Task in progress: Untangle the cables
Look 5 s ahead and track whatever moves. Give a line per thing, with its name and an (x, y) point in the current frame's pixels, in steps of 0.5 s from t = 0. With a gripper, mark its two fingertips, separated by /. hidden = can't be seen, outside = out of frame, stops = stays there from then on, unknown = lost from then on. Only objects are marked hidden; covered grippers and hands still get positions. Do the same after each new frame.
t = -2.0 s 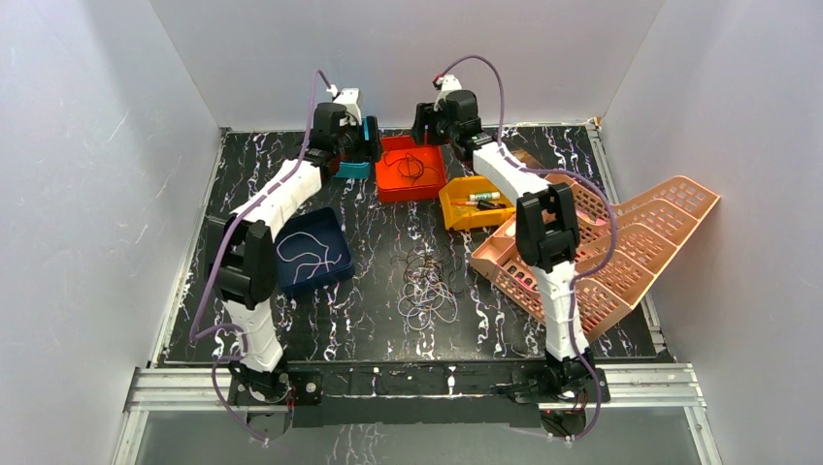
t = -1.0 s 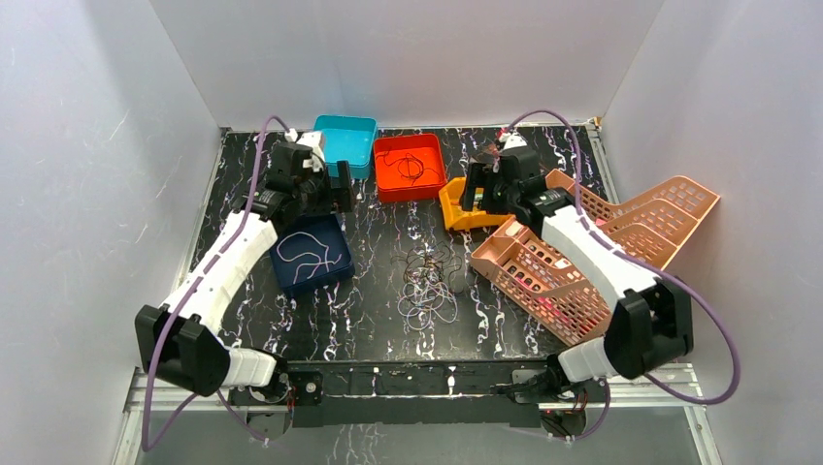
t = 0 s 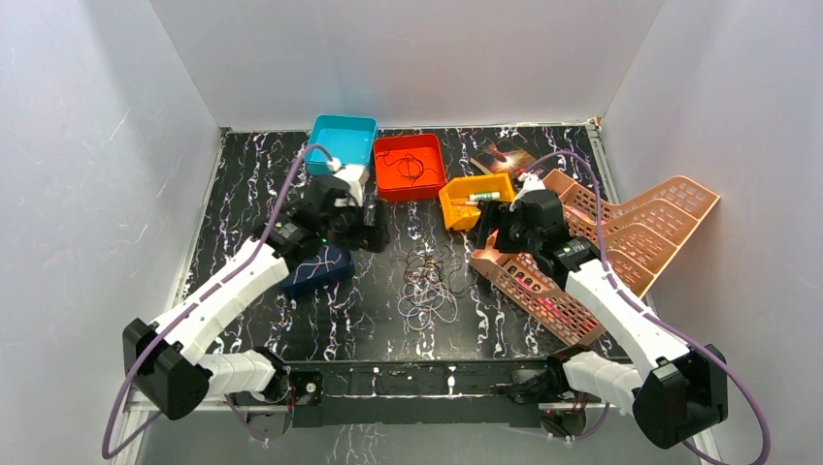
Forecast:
thin brown cable: (433, 268) (433, 268) (433, 268) (433, 268) (433, 268) (432, 265) (429, 261) (427, 256) (426, 253) (424, 248) (416, 223)
robot's left gripper: (353, 232)/(388, 238) (389, 271)/(416, 283) (401, 269)/(418, 280) (414, 265)/(420, 270) (415, 264)/(415, 264) (414, 243)/(414, 243) (412, 208)/(412, 208) (411, 202)/(411, 202) (408, 200)/(408, 200) (410, 179)/(410, 179) (406, 151)/(406, 151)
robot's right gripper: (469, 234)/(501, 236) (467, 241)/(495, 243) (464, 245)/(488, 244) (464, 251)/(486, 251) (464, 252)/(486, 252) (463, 249)/(487, 249) (444, 248)/(464, 235) (409, 246)/(426, 226) (393, 236)/(412, 219) (398, 239)/(410, 229) (410, 263)/(420, 255)

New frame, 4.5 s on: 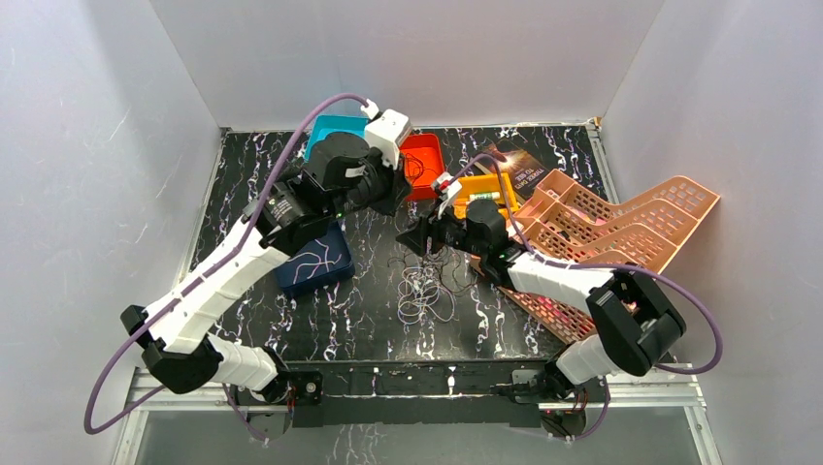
thin brown cable: (424, 248) (416, 221) (407, 194) (398, 167) (392, 151) (392, 144) (397, 145) (405, 143) (416, 132) (407, 132) (409, 142)
robot's left gripper: (411, 187)/(411, 187) (406, 156)/(406, 156) (401, 130)/(401, 130) (388, 94)/(388, 94) (375, 74)/(375, 74) (375, 82)/(375, 82) (388, 87)/(388, 87) (414, 85)/(414, 85) (414, 55)/(414, 55) (394, 46)/(394, 46) (392, 65)/(392, 65)
robot's right gripper: (397, 236)/(409, 225) (407, 256)/(417, 248) (419, 278)/(430, 270) (426, 286)/(437, 278) (431, 292)/(442, 284) (430, 280)/(446, 267) (435, 275)/(453, 261) (441, 289)/(459, 277) stops

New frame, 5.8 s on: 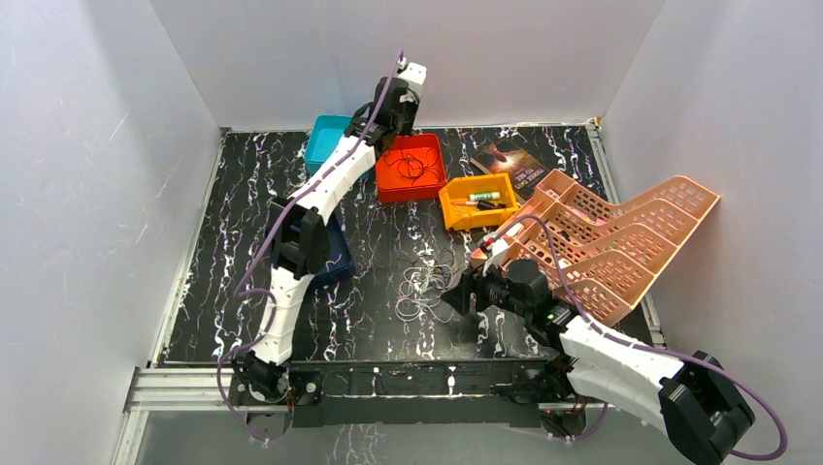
robot's left gripper: (405, 116)/(405, 116) (405, 153)/(409, 154) (394, 142)/(416, 150) (377, 132)/(406, 141) (356, 177)/(388, 184) (358, 212)/(388, 216) (385, 242)/(412, 249) (393, 249)/(415, 256) (387, 261)/(403, 271) (400, 255)/(408, 262) (404, 260)/(404, 260)
robot's right gripper: (442, 294)/(460, 283) (442, 295)/(461, 284) (442, 296)/(461, 285) (443, 286)/(464, 277) (447, 263)/(472, 258) (454, 270)/(481, 269) (451, 278)/(474, 275) (451, 282)/(470, 278) (447, 280)/(465, 275) stops

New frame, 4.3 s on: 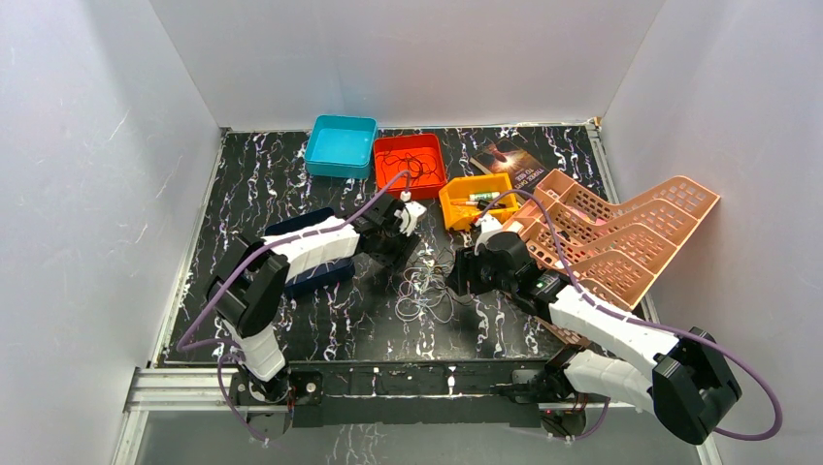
thin brown cable: (428, 270) (428, 270) (428, 270) (428, 270) (428, 270) (429, 268) (427, 265) (423, 260) (418, 244) (415, 231) (412, 220)
robot's left gripper: (390, 258)/(403, 268) (403, 263)/(404, 264) (402, 249)/(402, 249) (406, 240)/(418, 248) (412, 252)/(424, 259) (417, 263)/(422, 266) (419, 258)/(419, 258) (409, 242)/(409, 242) (398, 210)/(398, 210) (395, 179)/(395, 179) (395, 183)/(395, 183)
robot's right gripper: (446, 281)/(465, 275) (446, 280)/(464, 275) (445, 281)/(463, 276) (446, 278)/(468, 273) (446, 278)/(468, 274) (446, 278)/(468, 274) (446, 277)/(468, 274) (447, 280)/(469, 276) (436, 265)/(460, 256) (424, 228)/(449, 210) (411, 218)/(434, 202)

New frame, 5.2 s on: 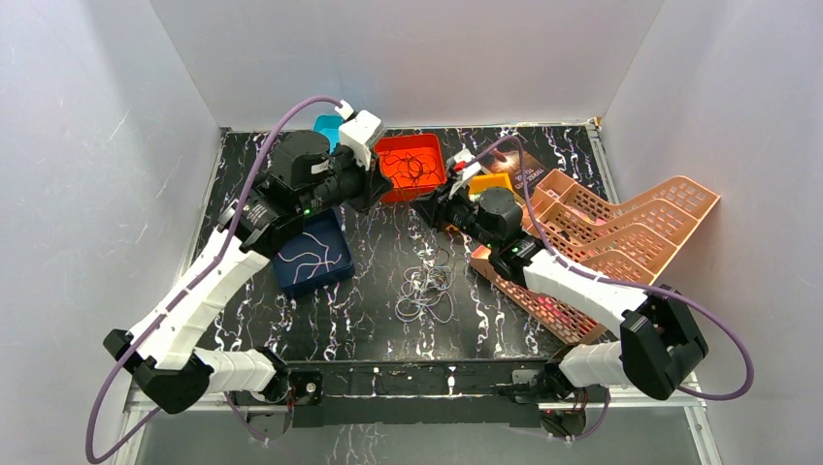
thin brown cable: (410, 216) (409, 209) (414, 206) (418, 202) (423, 193) (418, 172) (413, 169) (407, 172) stops
robot's left gripper: (392, 183)/(392, 183) (387, 186)/(387, 186) (383, 187)/(383, 187) (378, 189)/(381, 191) (356, 195)/(376, 206) (329, 213)/(358, 221) (326, 219)/(355, 227) (321, 222)/(350, 229) (322, 222)/(352, 230) stops
robot's right gripper: (411, 200)/(416, 197) (425, 194)/(425, 194) (441, 197)/(441, 197) (452, 194)/(452, 194) (442, 166)/(442, 166) (424, 139)/(424, 139) (414, 138)/(414, 138) (409, 155)/(418, 153) (413, 142)/(435, 138) (402, 145)/(412, 140) (390, 163)/(393, 162)

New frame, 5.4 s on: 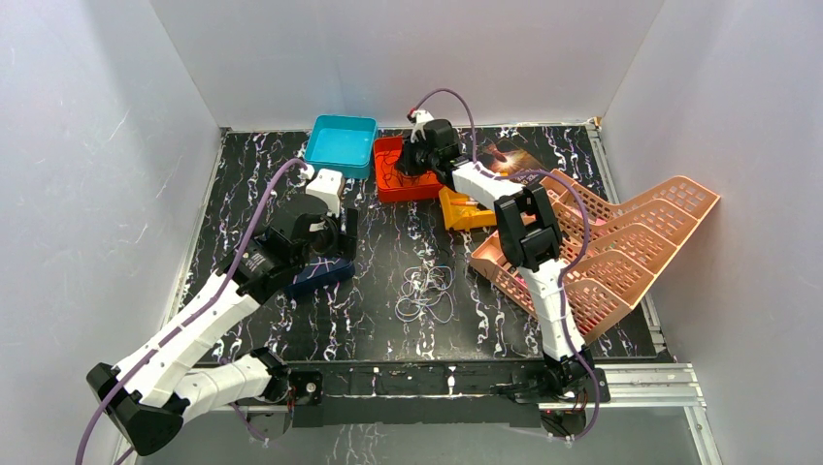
robot's left gripper: (324, 227)/(355, 234) (324, 228)/(355, 236) (325, 228)/(356, 236) (329, 229)/(362, 238) (343, 229)/(376, 239) (354, 230)/(386, 240) (375, 234)/(404, 244) (399, 241)/(426, 253) (415, 253)/(438, 265) (398, 250)/(424, 263) (386, 240)/(413, 252)
robot's right gripper: (396, 164)/(399, 164) (406, 166)/(409, 165) (405, 165)/(412, 163) (416, 152)/(427, 148) (448, 207)/(463, 202) (461, 226)/(478, 221) (463, 238)/(480, 234) (471, 241)/(491, 240) (465, 249)/(482, 246) (443, 275)/(460, 268) (443, 276)/(454, 272)

